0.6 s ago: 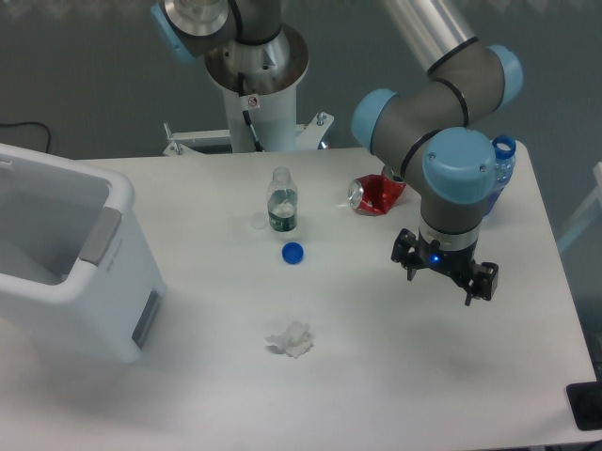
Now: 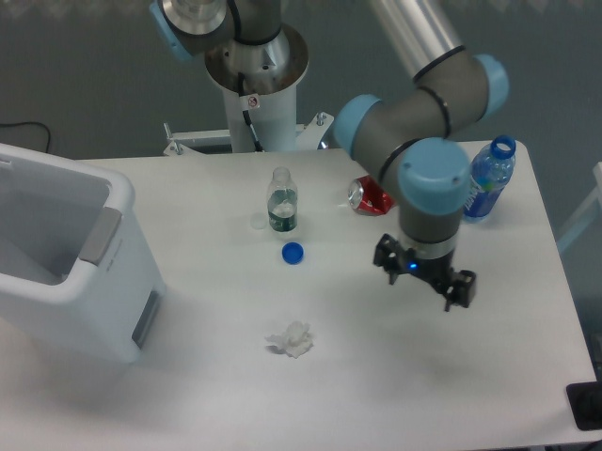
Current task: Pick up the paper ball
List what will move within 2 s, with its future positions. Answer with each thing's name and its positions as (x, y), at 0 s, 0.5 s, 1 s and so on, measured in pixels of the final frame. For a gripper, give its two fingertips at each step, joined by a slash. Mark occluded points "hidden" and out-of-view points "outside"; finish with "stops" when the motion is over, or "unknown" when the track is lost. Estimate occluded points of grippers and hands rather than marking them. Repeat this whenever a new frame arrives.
black two-finger gripper: (391, 284)/(447, 311) (338, 319)/(389, 345) (320, 328)/(363, 350) (303, 337)/(337, 355) (285, 346)/(310, 361)

